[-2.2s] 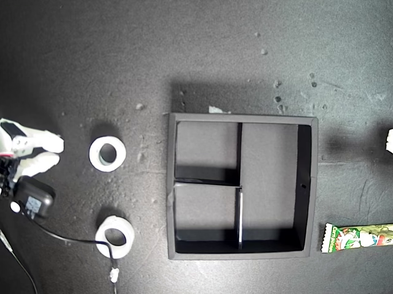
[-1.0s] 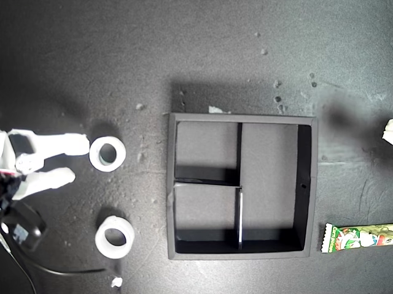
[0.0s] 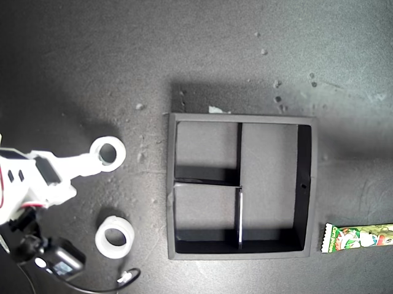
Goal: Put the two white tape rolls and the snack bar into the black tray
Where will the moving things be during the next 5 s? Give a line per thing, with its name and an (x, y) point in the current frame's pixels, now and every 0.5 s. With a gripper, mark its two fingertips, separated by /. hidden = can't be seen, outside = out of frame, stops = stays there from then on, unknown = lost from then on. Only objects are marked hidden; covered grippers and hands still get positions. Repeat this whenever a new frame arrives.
small white tape roll: (107, 154) (107, 150) (106, 146) (105, 147) (103, 153) (142, 191) (157, 192) (192, 205) (204, 212) (209, 216) (209, 216)
green wrapped snack bar: (379, 235) (379, 235) (379, 235) (379, 235) (379, 235) (382, 232) (385, 207) (368, 194) (378, 172) (353, 165) (314, 165)
robot's left gripper: (75, 186)/(90, 170) (84, 181)/(98, 164) (89, 165)/(100, 149) (101, 157)/(102, 154) (98, 163)/(99, 161) (123, 200)/(125, 199) (132, 190)/(134, 188) (172, 211)/(174, 210) (186, 228)/(199, 223) (165, 212)/(181, 200) (89, 262)/(102, 248)
robot's right gripper: outside (361, 207)/(346, 188) (383, 241)/(365, 218) (384, 266)/(374, 236) (378, 262)/(367, 230) (378, 232)/(377, 229) outside (361, 203)/(362, 201) (364, 169)/(364, 167) (358, 182)/(358, 179) (299, 181)/(298, 180)

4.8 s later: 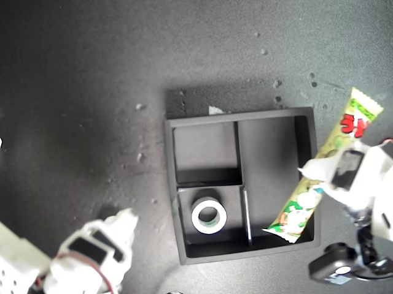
large white tape roll: (115, 237) (115, 237) (115, 237) (144, 211) (173, 184) (201, 158) (207, 158) (212, 157) stops
green wrapped snack bar: (324, 167) (298, 162) (294, 170) (288, 170) (283, 170) (278, 171) stops
robot's left gripper: (106, 236)/(119, 221) (93, 276)/(105, 263) (96, 258)/(108, 243) (97, 244)/(98, 242) (103, 217)/(104, 216) (180, 169)/(181, 167) (184, 161)/(196, 149) (105, 156)/(105, 156) (50, 150)/(50, 149) (60, 155)/(60, 155) (46, 160)/(46, 160)
robot's right gripper: (317, 182)/(316, 181) (291, 177)/(289, 176) (286, 187)/(284, 186) (292, 200)/(265, 189) (335, 178)/(335, 176) outside (361, 179)/(361, 179) (360, 157)/(360, 157) (370, 153)/(370, 153) (381, 151)/(381, 151) (389, 162)/(389, 162)

